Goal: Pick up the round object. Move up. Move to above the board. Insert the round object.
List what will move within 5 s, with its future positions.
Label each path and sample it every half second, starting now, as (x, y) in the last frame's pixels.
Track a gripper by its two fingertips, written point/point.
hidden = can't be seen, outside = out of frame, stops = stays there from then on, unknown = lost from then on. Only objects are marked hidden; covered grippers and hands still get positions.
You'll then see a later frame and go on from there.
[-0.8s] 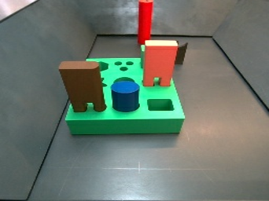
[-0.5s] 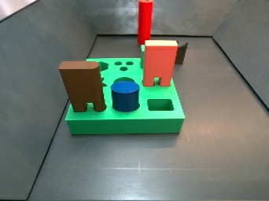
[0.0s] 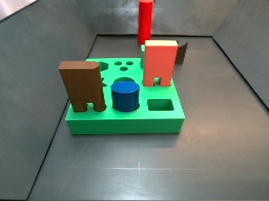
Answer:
red cylinder: (145, 22) (145, 22) (145, 22) (145, 22) (146, 21) (147, 20) (147, 12) (142, 3) (136, 0) (133, 0) (132, 0)
gripper: (155, 3)/(129, 3) (161, 3)/(138, 4) (159, 9)/(136, 9) (157, 14)/(136, 14) (153, 13)/(143, 13) (153, 13)/(143, 13) (154, 3)/(144, 4) outside outside outside outside

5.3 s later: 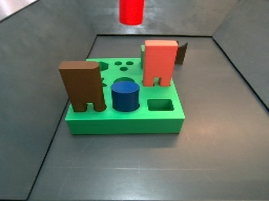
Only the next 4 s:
red cylinder: (132, 0) (133, 0) (131, 4) (123, 22) (118, 42) (119, 51) (123, 58) (125, 66) (127, 70)
gripper: outside outside outside (137, 0)/outside (129, 30)/(110, 29) (129, 41)/(111, 40) (135, 51)/(117, 49) (134, 57)/(117, 56) (137, 65)/(120, 63)

